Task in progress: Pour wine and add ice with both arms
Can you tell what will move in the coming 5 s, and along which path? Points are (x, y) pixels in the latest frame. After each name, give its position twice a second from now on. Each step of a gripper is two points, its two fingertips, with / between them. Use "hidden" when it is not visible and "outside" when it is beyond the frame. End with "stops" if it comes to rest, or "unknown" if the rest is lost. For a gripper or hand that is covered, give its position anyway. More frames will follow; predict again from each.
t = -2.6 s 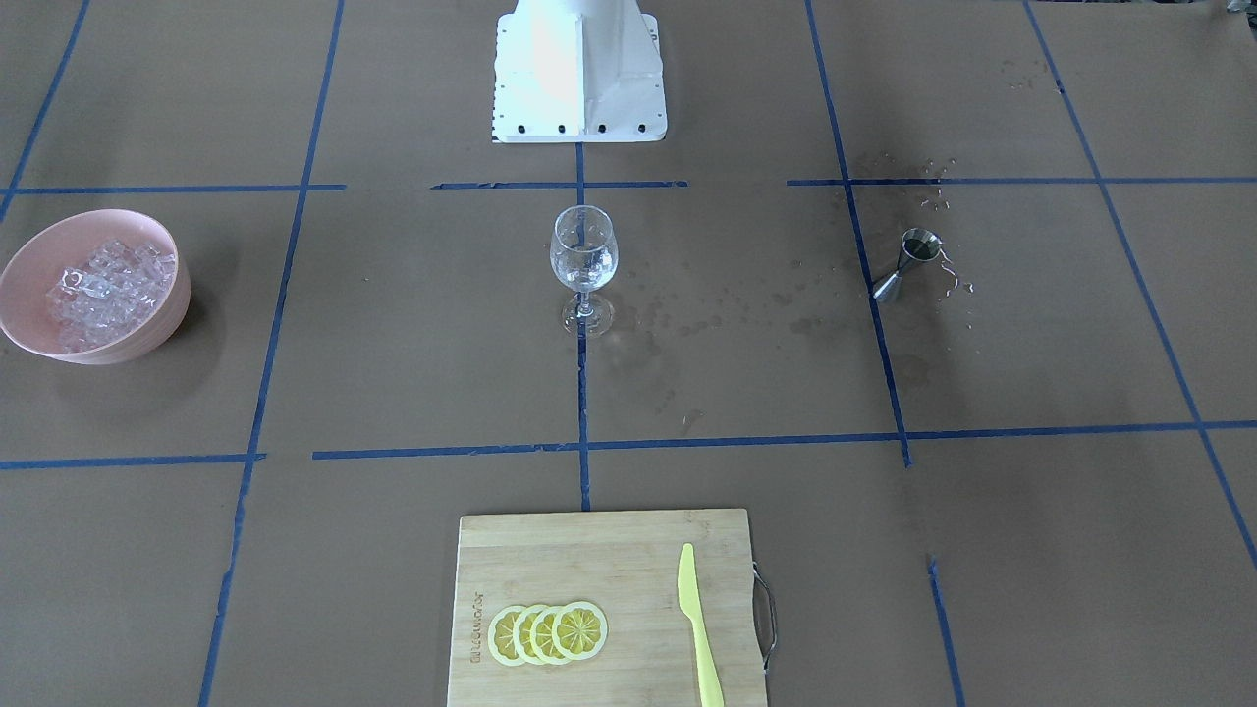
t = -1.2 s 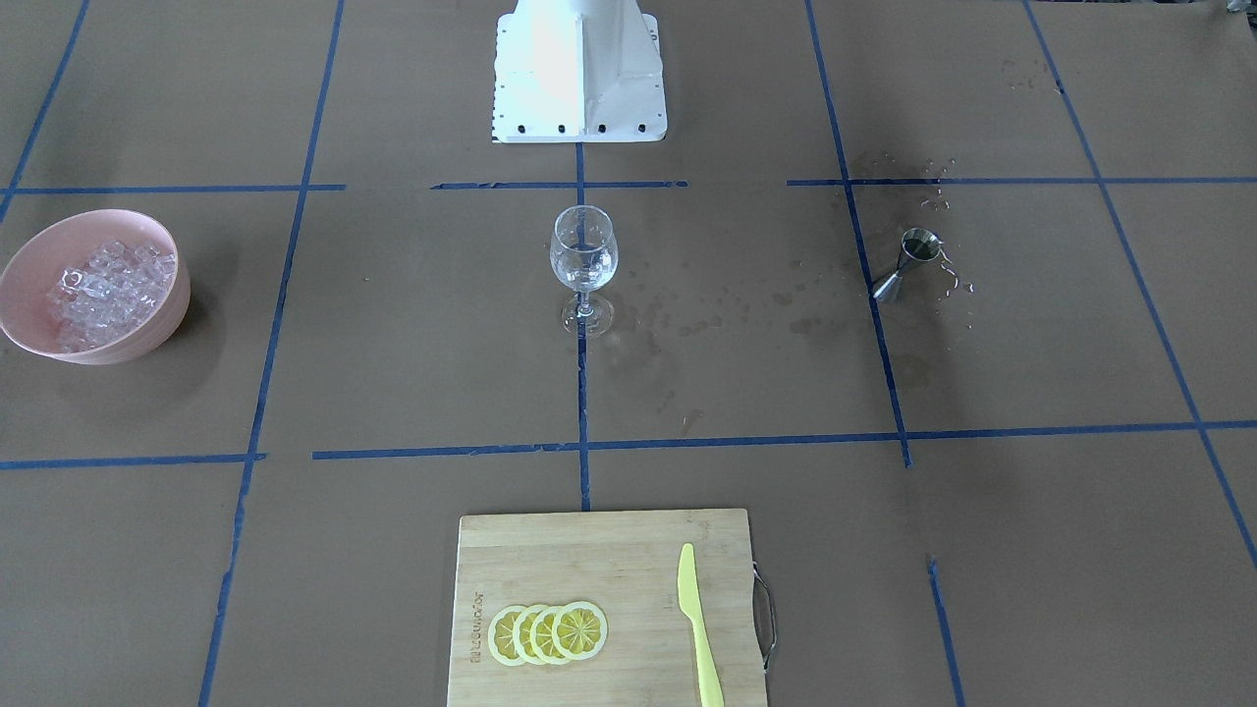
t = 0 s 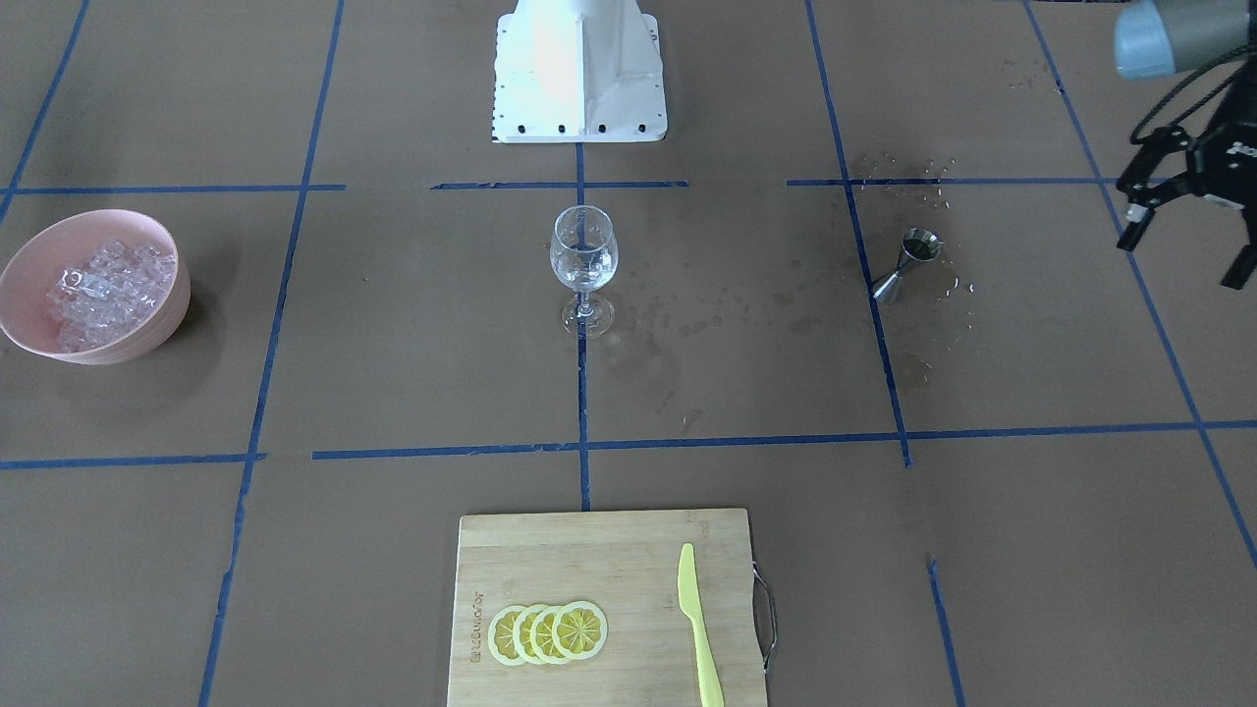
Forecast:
robot's left gripper: (1241, 281)/(1141, 248) (1113, 261)/(1022, 237) (1041, 252)/(960, 237) (995, 249)/(922, 239) (960, 252)/(891, 244) (951, 261)/(884, 254) (937, 276)/(877, 271) (915, 282)/(891, 280) (909, 280)/(886, 277) stops

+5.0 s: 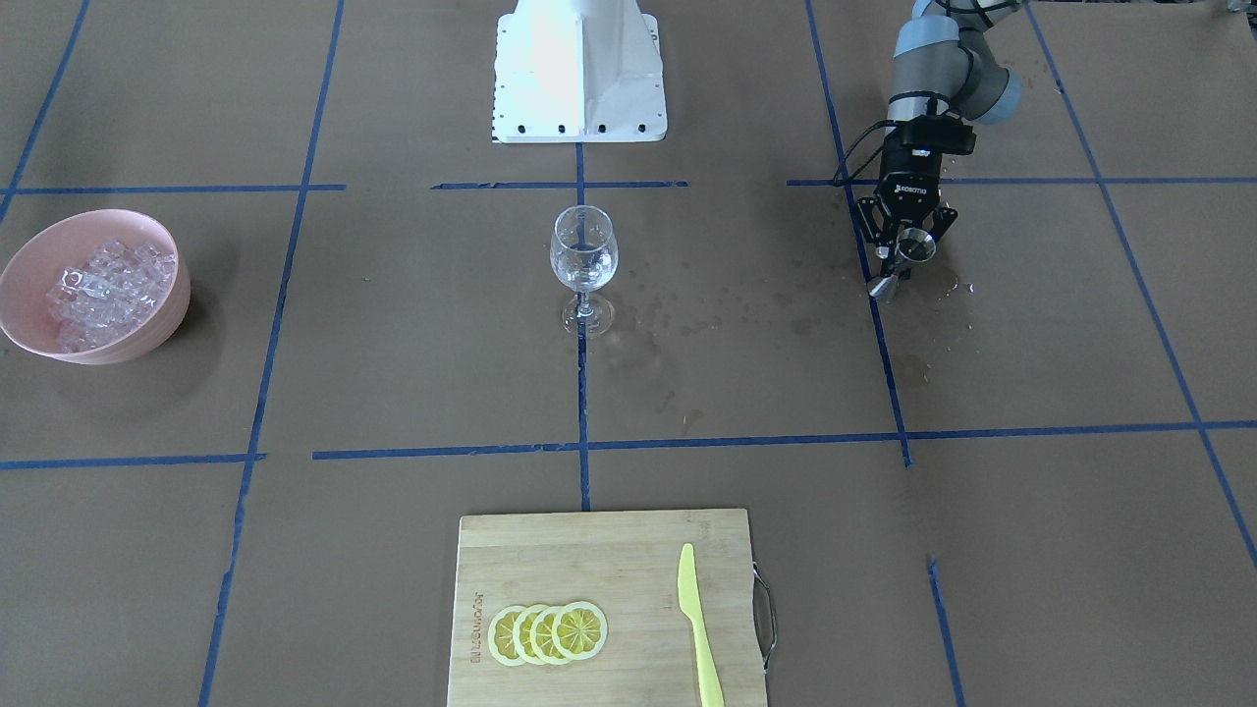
steel jigger: (904, 261) (895, 250) (887, 239) (847, 233) (780, 232) (718, 232) (697, 236) (675, 239) (658, 241) (647, 239) (642, 237)
robot's left gripper: (903, 278)/(889, 276) (902, 275)/(887, 273) (904, 262)/(888, 258) (847, 243)/(831, 238) (779, 232)/(762, 227) (727, 252)/(710, 248) (706, 259)/(690, 256) (680, 258)/(666, 257) (675, 257)/(662, 258) (661, 254)/(650, 257) (655, 253)/(646, 256)

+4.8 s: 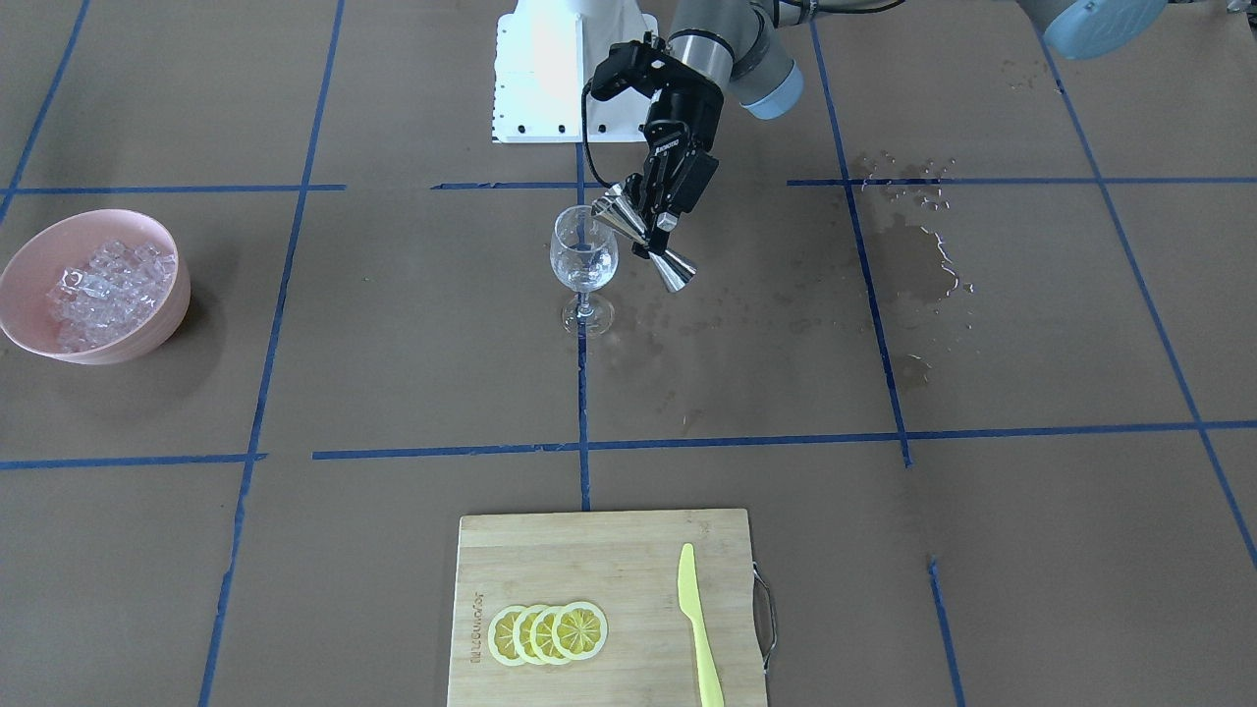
steel jigger: (642, 238) (642, 236) (642, 235) (642, 234) (643, 232) (644, 229) (645, 223) (646, 205) (661, 191) (721, 186) (833, 189)
robot's left gripper: (656, 254)/(646, 256) (655, 252)/(647, 256) (659, 251)/(652, 256) (652, 247)/(647, 252) (651, 242)/(648, 249) (653, 239)/(653, 247) (652, 241)/(653, 249) (649, 227)/(648, 237) (659, 203)/(655, 213) (713, 200)/(706, 211) (832, 208)/(822, 217)

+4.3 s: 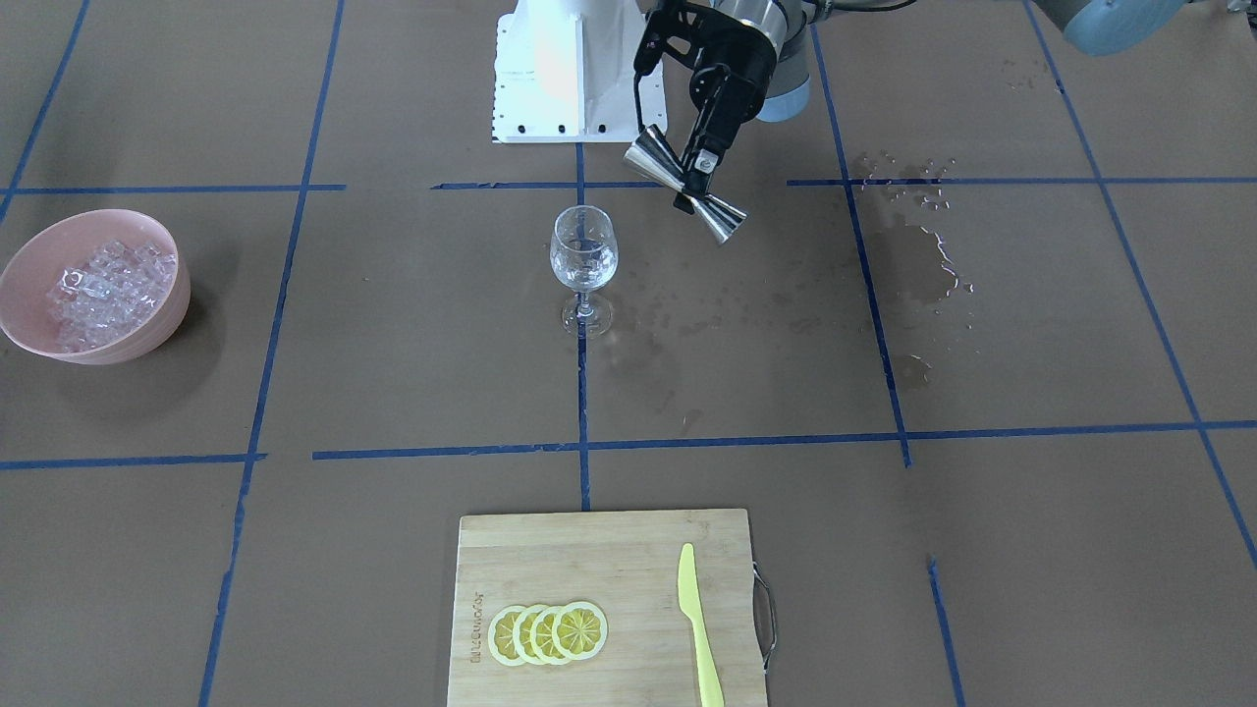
steel jigger: (685, 185) (798, 188) (904, 191) (950, 194) (985, 198) (981, 209) (974, 218) (962, 223) (951, 232) (942, 244) (931, 251)
robot's left gripper: (688, 199)/(681, 209) (789, 209)/(780, 218) (916, 199)/(905, 207) (985, 201)/(969, 206) (986, 212)/(968, 211) (982, 222)/(966, 219) (974, 233)/(958, 229) (951, 239)/(936, 232) (946, 246)/(932, 239) (936, 262)/(923, 255) (928, 267)/(914, 261)

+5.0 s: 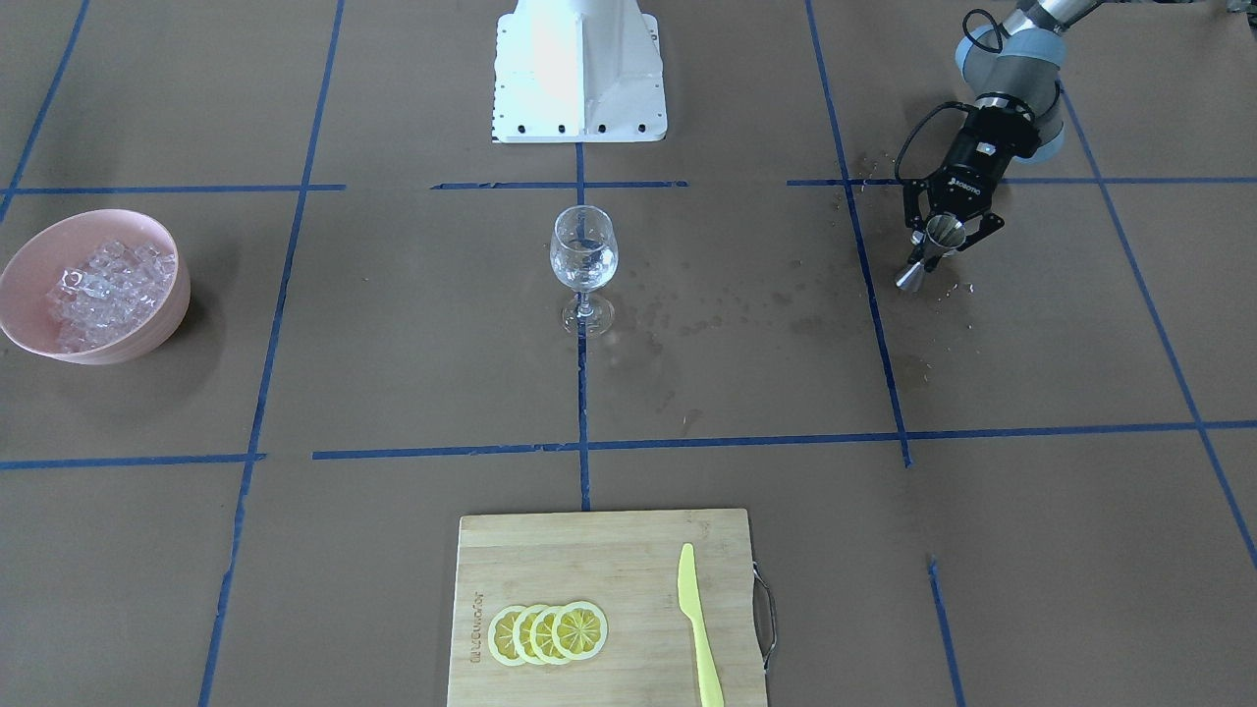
steel jigger: (931, 251) (923, 252) (915, 253) (911, 252) stops
robot's left gripper: (927, 268)/(913, 261) (918, 269)/(904, 263) (911, 269)/(898, 262) (905, 267)/(892, 261) (903, 267)/(890, 260) (903, 267)/(889, 260) (902, 267)/(889, 260) (902, 267)/(888, 260) (908, 268)/(881, 254) (930, 265)/(873, 234) (942, 253)/(880, 222)

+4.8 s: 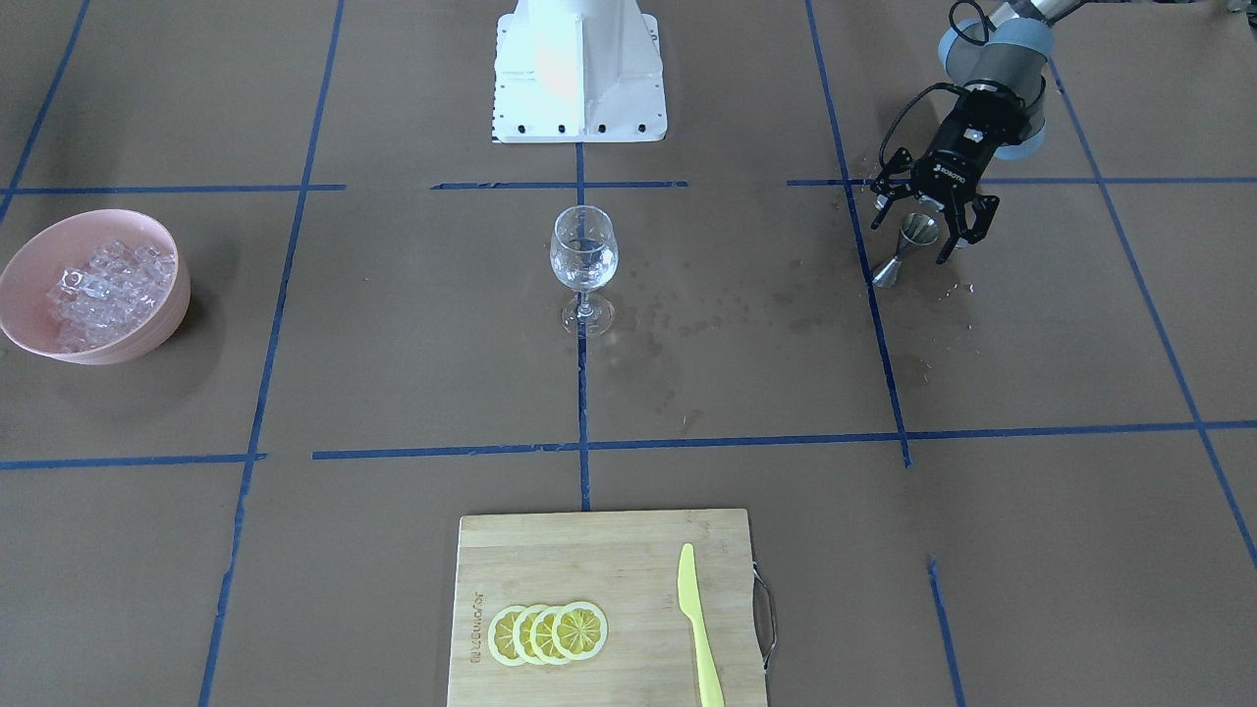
robot's left gripper: (936, 260)/(876, 229) (947, 247)/(884, 216) (993, 257)/(919, 226) (1088, 335)/(998, 306) (1251, 426)/(1134, 396) outside outside outside outside stops
robot's right gripper: outside outside outside outside outside outside outside outside (90, 268)/(13, 276) (144, 282)/(78, 287) (152, 287)/(97, 289)

